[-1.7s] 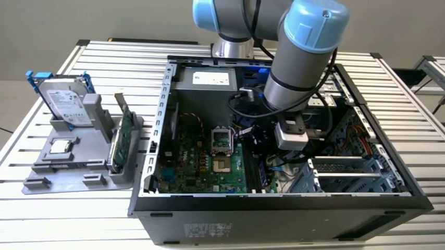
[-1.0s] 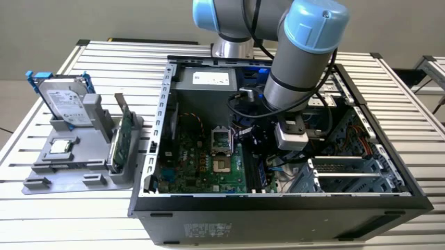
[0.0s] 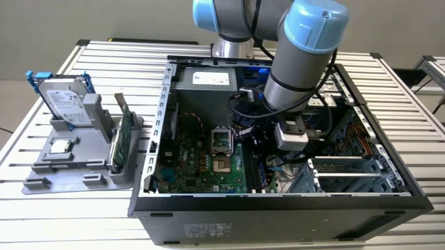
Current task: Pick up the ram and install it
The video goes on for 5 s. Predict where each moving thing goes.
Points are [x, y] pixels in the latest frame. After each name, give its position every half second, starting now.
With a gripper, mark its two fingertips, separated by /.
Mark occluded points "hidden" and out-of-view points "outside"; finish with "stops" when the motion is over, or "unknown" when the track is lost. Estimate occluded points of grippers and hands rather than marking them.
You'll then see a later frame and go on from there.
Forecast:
gripper: [259, 163]/[259, 163] [259, 164]/[259, 164] [259, 164]/[259, 164] [258, 164]/[258, 164] [258, 163]/[258, 163] [258, 163]/[258, 163] [241, 158]/[278, 160] [241, 157]/[278, 159] [243, 152]/[281, 154] [244, 148]/[282, 151] [262, 153]/[262, 153]

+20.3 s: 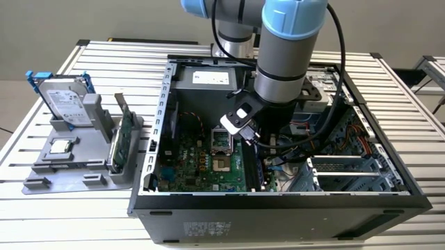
gripper: [262, 157]/[262, 157] [262, 158]/[262, 158] [262, 157]/[262, 157] [263, 155]/[263, 155] [264, 152]/[264, 152] [264, 151]/[264, 151] [265, 148]/[265, 148] [266, 146]/[266, 146] [266, 144]/[266, 144] stops

